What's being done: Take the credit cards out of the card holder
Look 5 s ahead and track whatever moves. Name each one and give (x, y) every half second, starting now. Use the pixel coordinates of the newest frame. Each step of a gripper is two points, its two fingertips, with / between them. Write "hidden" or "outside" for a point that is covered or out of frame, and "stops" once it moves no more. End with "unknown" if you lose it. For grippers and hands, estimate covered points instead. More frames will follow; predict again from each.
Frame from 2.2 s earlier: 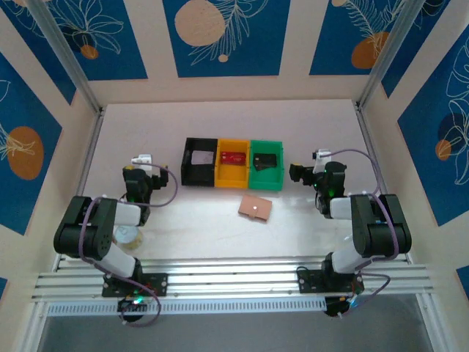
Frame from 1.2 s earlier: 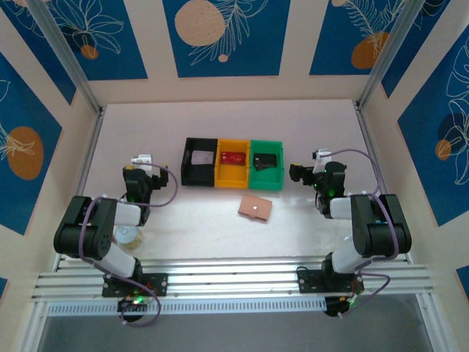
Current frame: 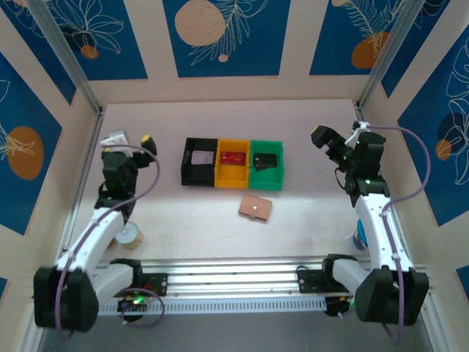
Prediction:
pink card holder: (255, 208) (255, 208) (255, 208) (255, 208) (255, 208) (255, 208) (250, 210) (243, 213) (235, 216) (229, 216) (224, 220)
robot's left gripper: (118, 146)/(145, 138) (138, 173)/(158, 160) (164, 200)/(187, 191) (152, 185)/(180, 183) (150, 189)/(179, 188) (150, 189)/(179, 188) (150, 191)/(179, 190) (151, 192)/(180, 191) (162, 205)/(188, 200) (172, 213)/(196, 204) (168, 214)/(191, 204)
robot's right gripper: (316, 130)/(333, 143) (277, 161)/(299, 168) (258, 200)/(277, 202) (250, 207)/(266, 208) (252, 208)/(266, 208) (249, 207)/(261, 207) (251, 209)/(260, 209) (249, 210)/(253, 210) (234, 219)/(236, 218) (227, 217)/(229, 217) (218, 219)/(219, 218)

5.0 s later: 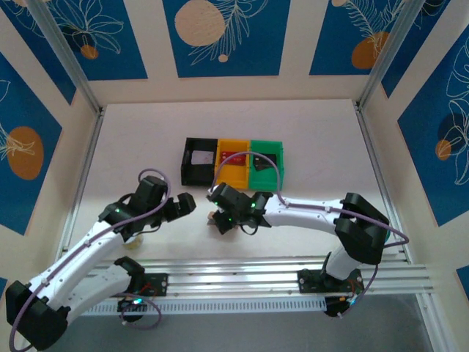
pink card holder: (224, 220) (217, 224) (220, 228) (223, 222) (217, 216) (217, 213) (218, 214) (221, 219) (224, 219) (223, 214) (222, 212)
robot's left gripper: (168, 214)/(191, 204) (167, 214)/(190, 204) (167, 214)/(190, 204) (166, 217)/(190, 206) (168, 222)/(190, 210) (173, 224)/(194, 213) (180, 227)/(202, 217) (185, 230)/(208, 222) (185, 227)/(208, 219) (187, 226)/(210, 217) (203, 212)/(222, 207)
robot's right gripper: (218, 219)/(219, 218) (215, 224)/(215, 223) (230, 229)/(230, 229) (233, 220)/(234, 220) (226, 215)/(226, 214) (238, 215)/(239, 215) (223, 204)/(224, 204) (226, 218)/(226, 217) (247, 215)/(247, 215) (250, 205)/(250, 205) (247, 205)/(248, 205)

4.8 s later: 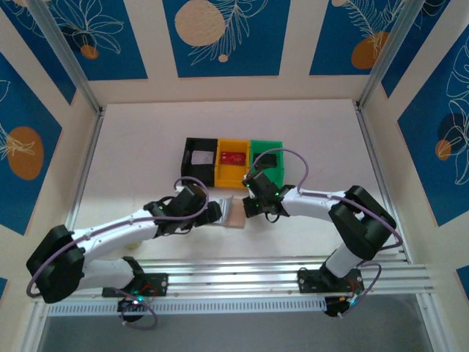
robot's left gripper: (196, 219)/(217, 212) (204, 208)/(221, 204) (219, 211)/(234, 205) (222, 214)/(238, 207) (213, 197)/(231, 190) (173, 201)/(195, 195) (167, 213)/(190, 207) (169, 217)/(192, 211) (188, 212)/(206, 206) (198, 208)/(213, 205) (206, 208)/(217, 206)
robot's right gripper: (248, 205)/(249, 205) (246, 205)/(247, 205) (244, 204)/(246, 203) (247, 201)/(256, 198) (249, 200)/(258, 198) (236, 192)/(241, 192) (220, 203)/(223, 203) (239, 213)/(241, 214) (239, 207)/(241, 208) stops

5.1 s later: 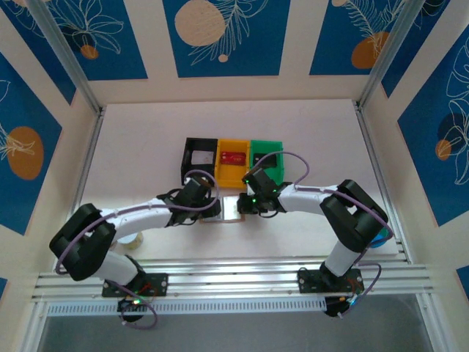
robot's left gripper: (205, 209)/(217, 207) (205, 207)/(216, 205) (206, 208)/(217, 206) (203, 208)/(214, 207) (206, 207)/(217, 205) (204, 208)/(214, 207) (205, 207)/(216, 206) (206, 208)/(216, 207) (210, 206)/(218, 205) (216, 203)/(222, 202) (226, 202)/(235, 201)

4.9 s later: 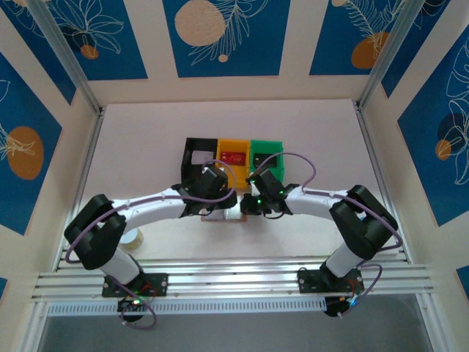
robot's left gripper: (225, 200)/(234, 199) (230, 204)/(239, 203) (226, 200)/(237, 198) (218, 205)/(228, 204) (198, 213)/(209, 211) (193, 219)/(205, 217) stops
robot's right gripper: (243, 208)/(243, 208) (249, 203)/(251, 204) (244, 202)/(246, 203) (238, 206)/(239, 206) (229, 202)/(232, 203) (223, 204)/(228, 206) (223, 203)/(228, 205) (223, 203)/(228, 204) (222, 201)/(226, 202) (223, 200)/(227, 201) (220, 198)/(224, 199)

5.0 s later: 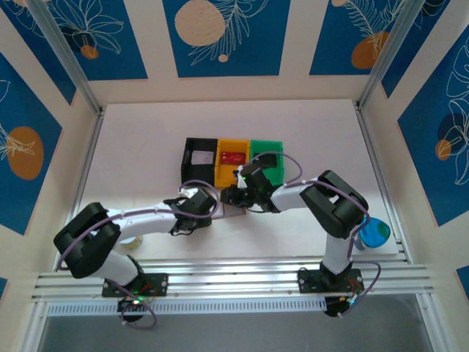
pale pink credit card: (215, 205) (215, 205) (215, 205) (216, 205) (220, 206) (224, 208) (229, 209) (230, 210) (230, 211) (228, 217) (225, 222)
robot's left gripper: (192, 221)/(205, 219) (192, 221)/(205, 219) (192, 221)/(205, 219) (192, 221)/(205, 219) (192, 221)/(205, 219) (192, 221)/(205, 219) (192, 221)/(205, 219) (193, 220)/(206, 218) (196, 208)/(212, 205) (206, 214)/(219, 213) (217, 212)/(224, 212)
robot's right gripper: (220, 198)/(223, 199) (220, 198)/(223, 199) (219, 199)/(221, 199) (221, 202)/(221, 202) (227, 205)/(227, 205) (231, 206)/(232, 206) (237, 207)/(237, 207) (241, 208)/(241, 208) (244, 203)/(244, 203) (237, 214)/(237, 214) (231, 220)/(231, 220)

